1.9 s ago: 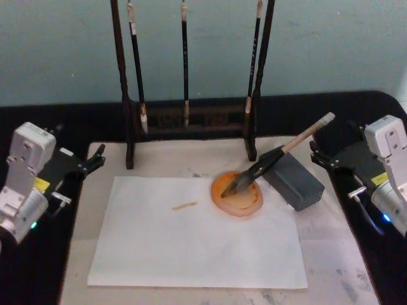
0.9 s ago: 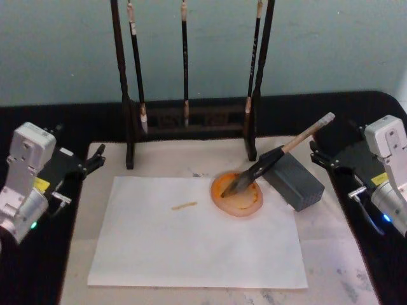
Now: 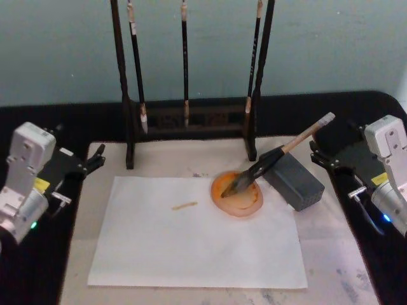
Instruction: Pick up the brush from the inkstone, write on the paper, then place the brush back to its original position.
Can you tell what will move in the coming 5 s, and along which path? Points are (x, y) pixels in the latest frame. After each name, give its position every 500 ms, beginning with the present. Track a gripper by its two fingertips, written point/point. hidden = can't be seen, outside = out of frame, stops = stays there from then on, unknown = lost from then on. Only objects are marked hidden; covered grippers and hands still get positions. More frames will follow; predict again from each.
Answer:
robot's right gripper: (312, 142)/(349, 120) (312, 142)/(349, 120) (312, 139)/(350, 120) (314, 127)/(347, 126) (315, 126)/(336, 142) (307, 124)/(324, 144) (296, 119)/(312, 140) (294, 118)/(309, 138) (294, 118)/(309, 137) (298, 123)/(305, 132) (301, 127)/(304, 130)

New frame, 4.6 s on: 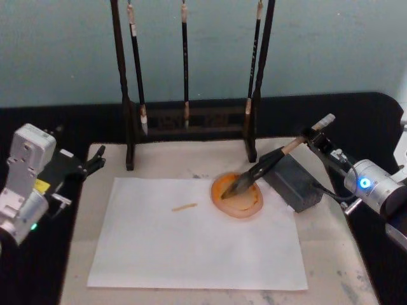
large calligraphy brush with wooden handle: (275, 158) (275, 151) (275, 144) (273, 134) (258, 121) (236, 126) (216, 139) (205, 150) (201, 156) (200, 160) (201, 167)
robot's right gripper: (299, 124)/(305, 132) (301, 127)/(304, 130) (301, 120)/(304, 123) (296, 98)/(299, 101) (273, 81)/(277, 80) (240, 90)/(244, 87) (214, 111)/(218, 106) (201, 126)/(204, 120) (198, 128)/(201, 122) (195, 132)/(198, 126) (197, 143)/(200, 136)

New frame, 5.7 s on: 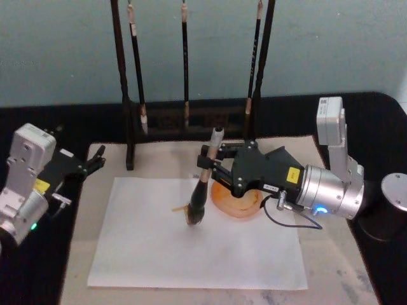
large calligraphy brush with wooden handle: (205, 178) (217, 146) (253, 122) (274, 128) (279, 139) (280, 145) (280, 147) (280, 149) (279, 150) (277, 152) (276, 155)
robot's right gripper: (199, 155)/(202, 148) (216, 121)/(219, 114) (267, 82)/(271, 80) (298, 94)/(301, 95) (304, 108)/(307, 110) (304, 113)/(307, 116) (304, 115)/(307, 118) (305, 116)/(308, 119) (305, 119)/(307, 122) (302, 124)/(304, 127) (303, 125)/(305, 128)

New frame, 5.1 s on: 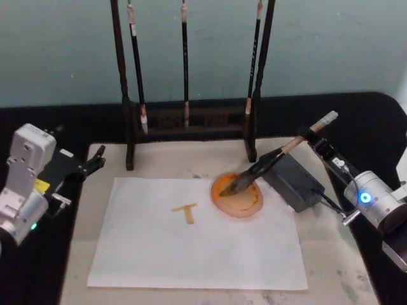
robot's right gripper: (303, 125)/(305, 128) (299, 120)/(307, 130) (296, 117)/(310, 134) (299, 120)/(313, 137) (311, 132)/(325, 149) (290, 142)/(321, 139) (279, 149)/(316, 134) stops

